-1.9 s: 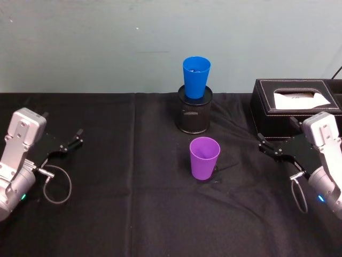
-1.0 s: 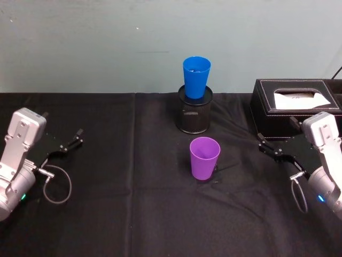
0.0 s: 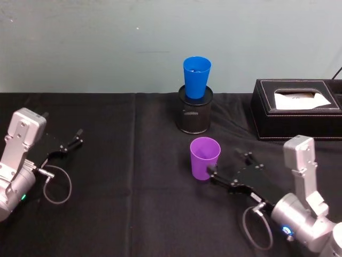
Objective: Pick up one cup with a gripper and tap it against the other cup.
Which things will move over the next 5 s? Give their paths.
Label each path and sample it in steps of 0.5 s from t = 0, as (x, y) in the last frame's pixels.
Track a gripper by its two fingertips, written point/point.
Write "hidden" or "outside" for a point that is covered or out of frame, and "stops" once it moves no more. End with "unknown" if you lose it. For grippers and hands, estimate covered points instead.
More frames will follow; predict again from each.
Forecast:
purple plastic cup: (205, 157) (203, 157) (204, 156) (204, 156) (204, 156) (210, 138) (213, 129) stops
robot's right gripper: (207, 168)/(233, 152) (190, 167)/(216, 152) (191, 161)/(216, 145) (188, 157)/(214, 142) (188, 156)/(211, 142) (196, 137)/(215, 125) (198, 127)/(217, 116) stops

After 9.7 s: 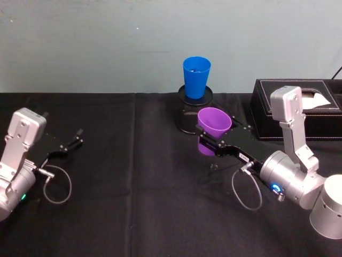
purple plastic cup: (213, 130) (213, 130) (213, 130) (213, 130) (213, 130) (213, 130) (213, 130) (211, 126) (209, 120) (206, 109) (202, 98)
robot's right gripper: (198, 128)/(217, 117) (198, 128)/(217, 117) (198, 128)/(217, 117) (198, 128)/(217, 117) (198, 128)/(217, 117) (198, 128)/(217, 117) (198, 128)/(217, 117) (198, 128)/(217, 117) (195, 121)/(214, 110) (188, 103)/(207, 94) (187, 92)/(206, 85)

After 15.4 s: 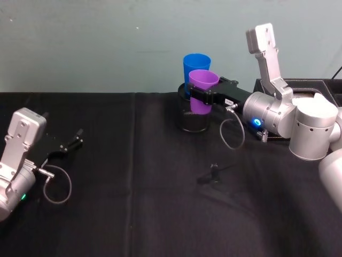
purple plastic cup: (203, 91) (203, 91) (203, 91) (203, 91) (203, 91) (203, 91) (203, 91) (203, 91) (204, 99) (206, 126) (206, 145)
robot's right gripper: (189, 86)/(207, 79) (189, 86)/(207, 79) (189, 86)/(207, 79) (189, 86)/(207, 79) (189, 86)/(207, 79) (189, 86)/(207, 79) (189, 86)/(207, 79) (189, 86)/(207, 79) (189, 91)/(208, 84) (192, 121)/(211, 110) (194, 147)/(213, 136)

